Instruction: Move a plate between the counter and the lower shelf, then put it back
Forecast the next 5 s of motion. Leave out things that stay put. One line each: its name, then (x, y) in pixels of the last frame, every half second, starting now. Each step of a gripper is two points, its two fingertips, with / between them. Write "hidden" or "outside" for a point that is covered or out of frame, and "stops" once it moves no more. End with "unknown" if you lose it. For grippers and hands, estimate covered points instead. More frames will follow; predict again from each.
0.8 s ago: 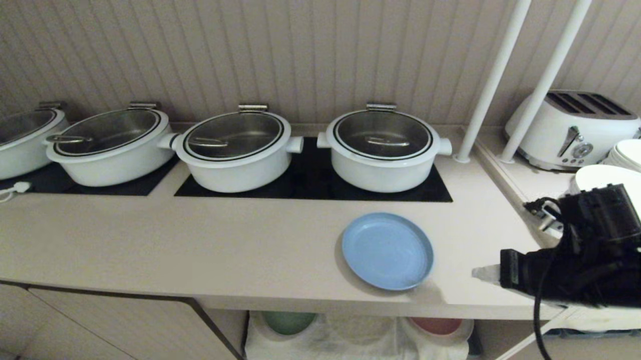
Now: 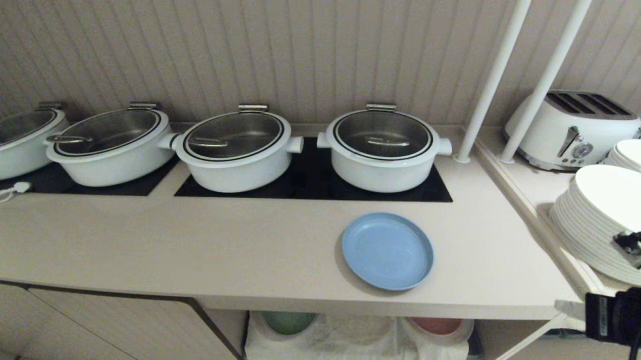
robot's right gripper: (557, 307)/(559, 307) (592, 330)/(594, 330) (620, 339)/(622, 339) outside outside outside outside stops

